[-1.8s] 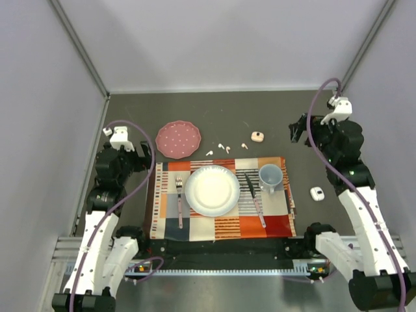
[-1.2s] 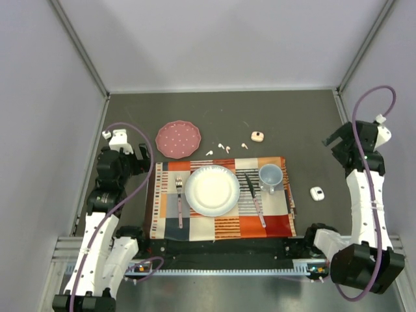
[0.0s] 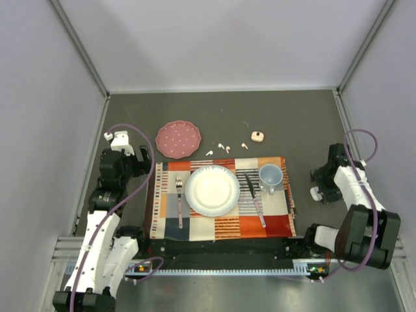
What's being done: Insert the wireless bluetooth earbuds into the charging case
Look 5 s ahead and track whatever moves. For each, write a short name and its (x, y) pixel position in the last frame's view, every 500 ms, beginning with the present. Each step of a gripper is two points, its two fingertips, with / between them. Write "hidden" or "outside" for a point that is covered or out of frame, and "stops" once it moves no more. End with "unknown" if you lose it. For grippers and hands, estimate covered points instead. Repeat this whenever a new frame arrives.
white charging case: (317, 194) (314, 185) (309, 167) (306, 157) stops
robot's right gripper: (314, 182)/(323, 200) (314, 183)/(319, 193) (304, 152)/(311, 164) (307, 147)/(319, 162) (301, 146)/(318, 156) (301, 151)/(320, 155) (298, 151)/(315, 152) (300, 157)/(312, 156) stops

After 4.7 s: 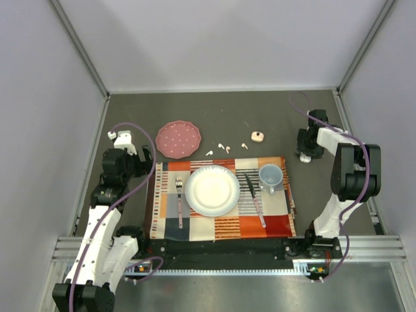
white charging case: (306, 156) (306, 157) (303, 153) (276, 120) (252, 126) (229, 144) (220, 147) stops
robot's left gripper: (129, 161)/(153, 159) (129, 163)/(152, 161) (130, 163)/(153, 160) (157, 140)/(176, 140) (199, 142)/(217, 151) (203, 142)/(220, 153) (208, 147)/(224, 156) (212, 149)/(225, 156) (215, 148)/(227, 154) (218, 148)/(228, 153) (220, 148)/(226, 151)
robot's right gripper: (299, 156)/(311, 158) (302, 155)/(312, 158) (300, 151)/(308, 154) (274, 112)/(281, 118) (245, 130)/(248, 138) (229, 136)/(231, 144) (220, 138)/(221, 146) (219, 139)/(220, 146) (221, 141)/(222, 148) stops

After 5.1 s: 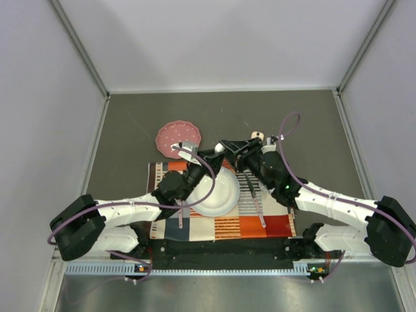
white charging case: (220, 149) (218, 150) (217, 149) (211, 149) (206, 154) (213, 159) (220, 158) (229, 159) stops
robot's left gripper: (220, 148)/(226, 151) (219, 146)/(228, 150) (221, 147)/(227, 150) (210, 149)/(216, 153) (206, 153)/(211, 158) (214, 158)/(217, 163) (222, 156)/(225, 162) (233, 159)/(235, 165) stops
robot's right gripper: (221, 142)/(221, 149) (220, 143)/(220, 150) (221, 142)/(222, 151) (238, 125)/(248, 135) (247, 127)/(258, 136) (249, 142)/(258, 148) (253, 150)/(260, 155) (251, 152)/(251, 159) (238, 154)/(238, 165) (235, 153)/(235, 163) (233, 153)/(233, 161)

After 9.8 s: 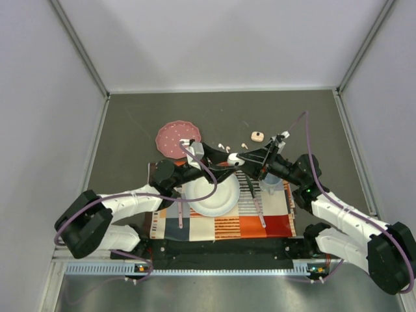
white charging case: (236, 159) (236, 159) (236, 159) (236, 159) (235, 159) (225, 160) (218, 163) (217, 165) (217, 169) (211, 166) (204, 166)
robot's left gripper: (236, 155)/(240, 167) (239, 157)/(242, 166) (240, 157)/(243, 163) (242, 157)/(244, 164) (242, 159)/(244, 165) (227, 156)/(230, 162) (222, 162)/(225, 167) (222, 164)/(225, 170) (223, 170)/(225, 176) (216, 166)/(218, 174) (210, 165)/(212, 173)
robot's right gripper: (237, 155)/(235, 162) (237, 156)/(235, 163) (238, 155)/(235, 162) (238, 156)/(235, 162) (240, 153)/(235, 166) (244, 147)/(250, 149) (226, 165)/(242, 159) (224, 166)/(241, 159) (223, 162)/(240, 155) (222, 157)/(238, 148) (237, 140)/(257, 133)

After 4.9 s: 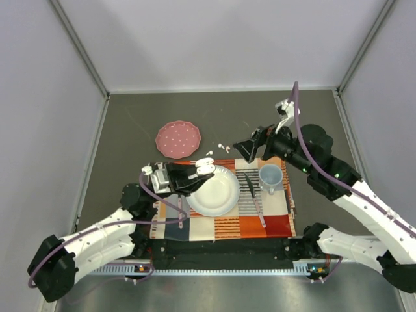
white charging case: (205, 166) (194, 163) (188, 162) stops
robot's left gripper: (211, 165)/(213, 173) (199, 161)/(202, 168) (194, 161)/(198, 167) stops
robot's right gripper: (234, 142)/(254, 134) (243, 144)/(264, 138) (228, 144)/(237, 140) (219, 144)/(226, 139) (217, 145)/(223, 141) (218, 147)/(223, 143) stops

